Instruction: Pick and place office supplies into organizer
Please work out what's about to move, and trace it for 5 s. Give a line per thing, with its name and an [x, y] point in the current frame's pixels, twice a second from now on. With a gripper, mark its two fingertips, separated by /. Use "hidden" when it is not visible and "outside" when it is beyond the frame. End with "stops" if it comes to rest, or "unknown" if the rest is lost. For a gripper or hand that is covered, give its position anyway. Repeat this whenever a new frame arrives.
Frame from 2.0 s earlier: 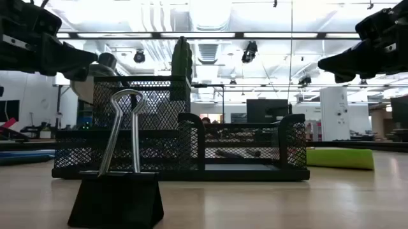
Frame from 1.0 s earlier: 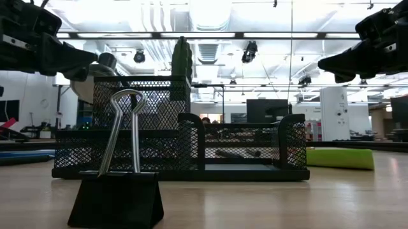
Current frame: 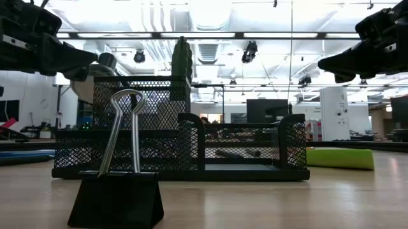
robot's left gripper: [93, 62]/[93, 62] [93, 62]/[93, 62] [93, 62]/[93, 62] [93, 62]/[93, 62] [93, 62]/[93, 62] [93, 62]/[93, 62] [93, 62]/[93, 62] [93, 62]/[93, 62] [93, 62]/[93, 62] [93, 62]/[93, 62] [95, 24]/[95, 24]
robot's right gripper: [318, 64]/[317, 65] [318, 64]/[317, 65] [318, 64]/[317, 65] [318, 64]/[317, 65] [318, 64]/[317, 65] [318, 64]/[317, 65] [318, 64]/[317, 65] [318, 64]/[317, 65] [318, 64]/[317, 65] [318, 59]/[316, 60] [323, 14]/[322, 16]

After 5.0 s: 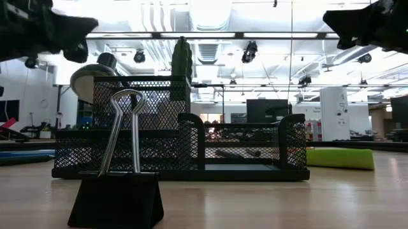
robot's left gripper: [95, 24]/[95, 24] [102, 16]/[101, 16] [114, 28]/[108, 21] [116, 35]/[110, 26] [120, 45]/[113, 35] [121, 46]/[114, 37] [121, 49]/[115, 39] stops
robot's right gripper: [323, 14]/[322, 16] [324, 8]/[323, 9] [305, 15]/[299, 24] [288, 17]/[285, 29] [275, 16]/[276, 29] [307, 55]/[310, 58] [334, 103]/[338, 100] [320, 111]/[327, 112] [338, 153]/[342, 146] [338, 165]/[339, 154] [341, 171]/[340, 160]

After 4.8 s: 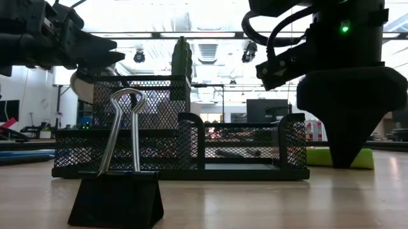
green sticky note pad: [336, 158] [336, 158] [335, 158] [339, 146] [332, 103] [310, 71] [273, 68] [238, 73] [232, 99] [237, 127] [238, 141]
robot's right gripper: [341, 170]/[341, 159] [342, 173]/[340, 161] [341, 171]/[340, 166] [347, 162]/[347, 162] [352, 109]/[352, 109] [313, 65]/[313, 65] [286, 76]/[286, 76] [241, 78]/[241, 78] [238, 103]/[238, 103] [244, 130]/[244, 130] [244, 149]/[244, 149]

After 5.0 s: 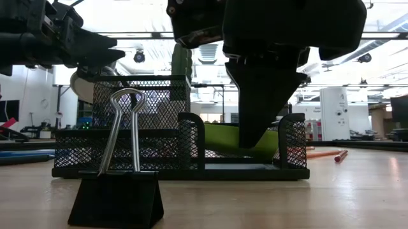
green sticky note pad: [238, 141] [238, 144] [238, 147] [239, 152] [240, 160] stops
robot's right gripper: [244, 149]/[244, 149] [243, 152]/[243, 152] [242, 156]/[242, 156] [243, 157]/[242, 155] [240, 146]/[237, 142] [234, 91]/[233, 98] [151, 20]/[164, 51] [142, 76]/[159, 94] [96, 81]/[133, 106] [106, 97]/[142, 120] [111, 138]/[145, 149]

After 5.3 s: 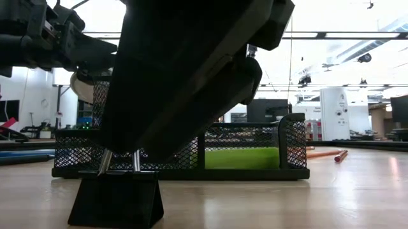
black binder clip: [119, 169] [119, 169] [118, 169] [118, 151] [119, 108] [127, 80] [155, 108] [151, 113] [152, 125] [157, 136] [157, 141]
robot's right gripper: [112, 150]/[148, 159] [105, 142]/[138, 152] [112, 143]/[125, 148] [119, 145]/[119, 145] [73, 51]/[73, 51] [129, 70]/[129, 70] [155, 99]/[155, 99] [148, 105]/[148, 105] [154, 129]/[154, 129] [155, 130]/[155, 130] [151, 113]/[155, 115]

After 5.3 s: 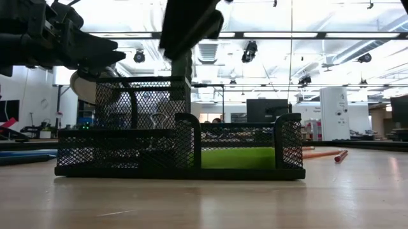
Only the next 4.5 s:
robot's left gripper: [122, 49]/[116, 41] [122, 49]/[116, 41] [123, 50]/[116, 42] [123, 50]/[116, 42] [123, 50]/[116, 42] [123, 54]/[117, 46] [126, 72]/[120, 67] [125, 103]/[119, 101] [134, 50]/[124, 43] [115, 39]/[103, 30]
robot's right gripper: [165, 53]/[168, 60] [252, 69]/[247, 69] [259, 49]/[259, 48] [265, 74]/[269, 76] [282, 104]/[281, 105] [305, 126]/[300, 126] [297, 131]/[292, 131] [282, 118]/[279, 119] [277, 110]/[275, 110] [309, 138]/[304, 138]

